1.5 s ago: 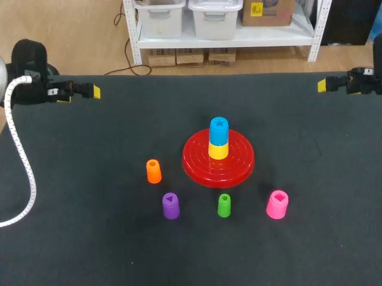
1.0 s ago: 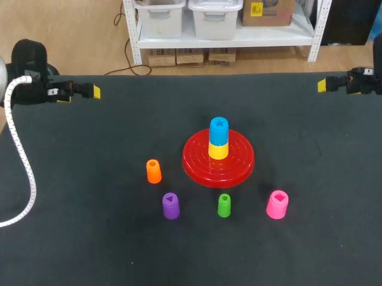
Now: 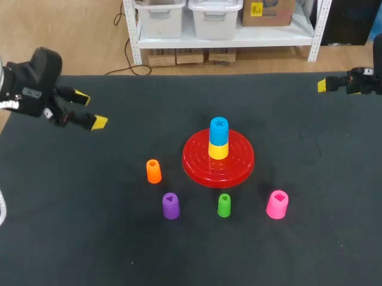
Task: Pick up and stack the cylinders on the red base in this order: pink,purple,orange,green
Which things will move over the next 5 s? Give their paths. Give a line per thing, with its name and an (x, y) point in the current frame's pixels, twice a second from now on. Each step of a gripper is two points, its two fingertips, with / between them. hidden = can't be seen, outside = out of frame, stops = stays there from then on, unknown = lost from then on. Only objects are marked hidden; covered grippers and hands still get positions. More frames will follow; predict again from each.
robot's left gripper: (88, 102)/(103, 122) (96, 115)/(94, 147) (94, 119)/(90, 150) (96, 131)/(84, 164) (100, 133)/(87, 165) stops
robot's right gripper: (321, 88)/(347, 90) (321, 88)/(347, 90) (321, 88)/(347, 90) (321, 88)/(347, 90) (321, 88)/(347, 90) (320, 89)/(347, 90) (301, 110)/(328, 99) (297, 125)/(327, 109) (289, 152)/(320, 132) (283, 179)/(311, 156) (282, 177)/(309, 155)

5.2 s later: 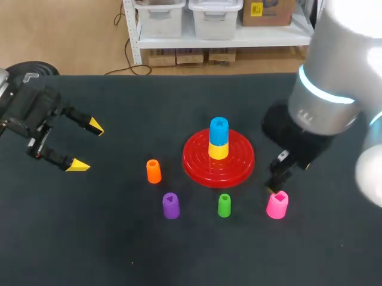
pink cylinder: (278, 204) (278, 204) (278, 204) (278, 204) (278, 204) (278, 204) (278, 199) (272, 168) (251, 132) (230, 121) (223, 117)
robot's right gripper: (277, 188)/(303, 164) (269, 203)/(294, 179) (269, 210)/(293, 187) (265, 211)/(289, 189) (266, 214)/(292, 192) (270, 212)/(289, 196) (274, 209)/(285, 200) (269, 174)/(280, 164) (246, 139)/(255, 127) (226, 126)/(235, 114) (221, 122)/(229, 112)

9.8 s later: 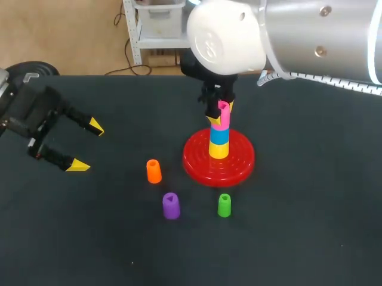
robot's right gripper: (218, 122)/(227, 113) (216, 124)/(231, 107) (200, 135)/(217, 104) (191, 167)/(203, 131) (191, 178)/(200, 140) (170, 206)/(175, 170) (170, 213)/(175, 179) (170, 217)/(175, 184) (169, 218)/(174, 186) (169, 217)/(173, 188) (170, 208)/(172, 197)

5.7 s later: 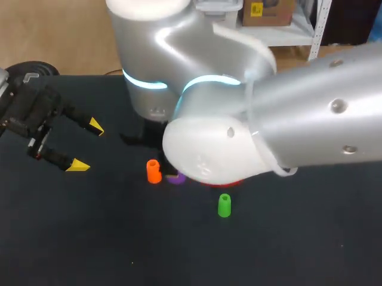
purple cylinder: (176, 170) (196, 125) (212, 96) (220, 93) (221, 94) (220, 95) (221, 97) stops
robot's right gripper: (173, 175)/(175, 162) (190, 116)/(194, 103) (210, 98)/(215, 86) (219, 96)/(224, 85) (218, 96)/(222, 86) (216, 97)/(221, 86) (217, 99)/(222, 88) (218, 101)/(223, 89) (217, 102)/(222, 91) stops

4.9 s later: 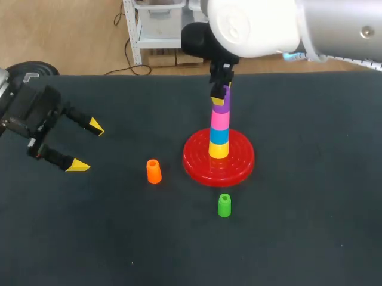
robot's right gripper: (220, 102)/(224, 93) (218, 103)/(224, 91) (201, 105)/(214, 75) (171, 132)/(176, 95) (162, 151)/(164, 118) (155, 170)/(156, 140) (154, 177)/(156, 147) (154, 179)/(156, 150) (154, 182)/(156, 154) stops

